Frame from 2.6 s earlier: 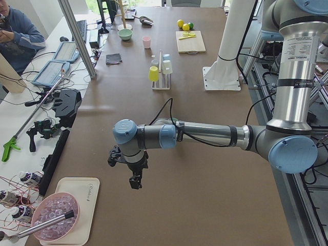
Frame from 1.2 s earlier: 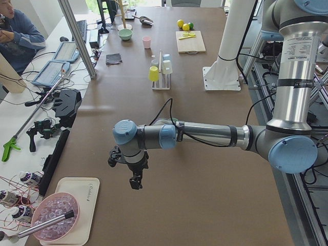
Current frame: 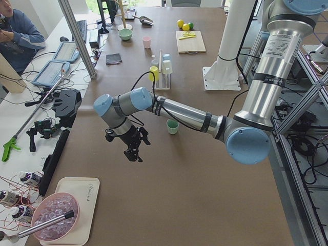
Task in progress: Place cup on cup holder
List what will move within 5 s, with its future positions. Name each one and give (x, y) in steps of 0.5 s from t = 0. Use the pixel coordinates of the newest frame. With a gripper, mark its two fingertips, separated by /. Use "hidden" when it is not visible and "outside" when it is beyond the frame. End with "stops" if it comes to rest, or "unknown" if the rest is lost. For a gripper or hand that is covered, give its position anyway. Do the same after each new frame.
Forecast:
robot's left gripper: (141, 161)/(149, 145) (141, 147)/(149, 132) (140, 140)/(147, 127) (131, 143)/(136, 129) (129, 139)/(135, 127) (139, 133)/(143, 121) (145, 132)/(149, 120) (149, 125)/(152, 114) (155, 125)/(158, 114) (157, 126)/(160, 115) (161, 127)/(164, 115)
robot's right gripper: (164, 6)/(165, 2) (159, 4)/outside (151, 7)/(151, 3) (146, 20)/(146, 16) (140, 27)/(140, 23) (133, 31)/(133, 27) (132, 33)/(131, 28) (134, 38)/(133, 33) (137, 39)/(136, 34) (138, 41)/(137, 36) (141, 45)/(140, 40)

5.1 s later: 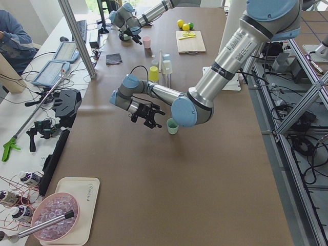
pink cup: (147, 42) (147, 42) (147, 42) (147, 42) (147, 42) (147, 42) (147, 42) (147, 42) (147, 41) (146, 40) (142, 34)
robot's left gripper: (162, 127)/(165, 115) (164, 125)/(168, 113) (169, 127)/(174, 116) (168, 128)/(174, 118) (167, 129)/(173, 118) (168, 131)/(173, 120) (169, 131)/(174, 120) (170, 131)/(176, 121) stops
robot's right gripper: (141, 46)/(140, 41) (143, 46)/(142, 41) (144, 47)/(142, 42) (145, 47)/(143, 43) (146, 48)/(144, 44) (147, 49)/(145, 44) (148, 49)/(146, 44) (149, 49)/(146, 44) (149, 48)/(146, 44) (148, 46)/(146, 42) (144, 42)/(141, 38)

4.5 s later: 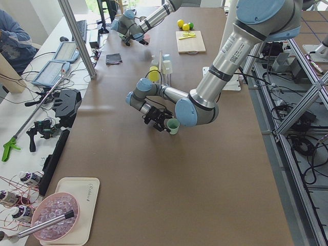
green cup: (173, 126) (172, 125) (166, 123) (155, 117) (148, 109) (144, 97) (141, 82) (137, 67) (151, 63) (164, 63) (170, 63)
pink cup: (146, 39) (141, 33) (136, 26) (134, 23) (135, 25) (135, 27) (134, 28) (134, 29) (136, 29) (138, 29) (140, 27)
robot's left gripper: (170, 132)/(176, 122) (171, 131)/(176, 123) (165, 127)/(169, 120) (151, 123)/(158, 116) (141, 113)/(148, 107) (140, 102)/(148, 97) (134, 87)/(142, 83) (133, 72)/(141, 69) (148, 68)/(155, 63) (162, 69)/(168, 64) (167, 68)/(173, 63)
robot's right gripper: (148, 46)/(145, 42) (143, 41)/(141, 37) (134, 31)/(133, 27) (133, 29)/(133, 24) (134, 33)/(134, 28) (133, 37)/(133, 33) (132, 36)/(133, 33) (132, 33)/(132, 32) (135, 34)/(134, 33) (138, 34)/(136, 34) (140, 30)/(138, 32)

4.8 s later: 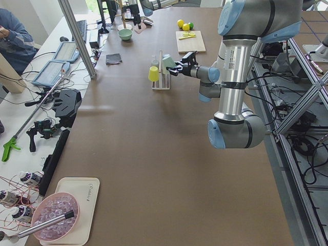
green cup: (169, 63) (171, 62) (169, 60) (167, 60) (165, 61) (164, 61) (163, 62) (166, 72) stops
pink cup: (140, 28) (141, 26) (143, 23) (145, 21) (146, 20) (145, 20) (145, 21) (145, 21) (139, 23) (133, 29) (131, 37)
robot's left gripper: (166, 68)/(172, 64) (168, 67)/(173, 62) (167, 65)/(171, 60) (165, 65)/(169, 61) (162, 66)/(166, 61) (161, 67)/(165, 62) (161, 67)/(165, 63) (160, 68)/(166, 62) (160, 67)/(166, 60) (158, 64)/(165, 57) (142, 69)/(149, 64)
robot's right gripper: (140, 31)/(138, 33) (141, 29)/(139, 31) (143, 26)/(141, 29) (144, 22)/(143, 27) (146, 21)/(144, 26) (146, 22)/(143, 27) (145, 23)/(142, 27) (145, 23)/(142, 27) (139, 25)/(136, 28) (134, 33)/(130, 34) (131, 42)/(126, 40)

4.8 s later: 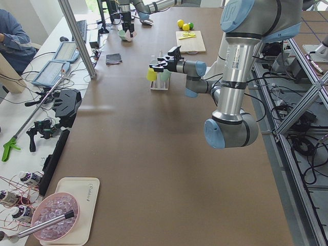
pink cup: (130, 35) (131, 39) (135, 41) (142, 41) (142, 40) (142, 38) (141, 40) (140, 42) (144, 47) (147, 49) (149, 50)
robot's left gripper: (150, 66)/(157, 60) (129, 79)/(137, 73) (115, 106)/(123, 96) (116, 137)/(118, 122) (143, 169)/(137, 151) (152, 182)/(148, 163) (152, 188)/(152, 169) (148, 191)/(149, 171) (150, 189)/(150, 169) stops
robot's right gripper: (131, 39)/(127, 38) (131, 45)/(126, 43) (136, 45)/(131, 45) (143, 44)/(138, 45) (143, 41)/(139, 44) (143, 39)/(137, 42) (144, 41)/(137, 43) (142, 43)/(135, 43) (145, 47)/(137, 47) (151, 50)/(143, 51) (153, 49)/(145, 50)

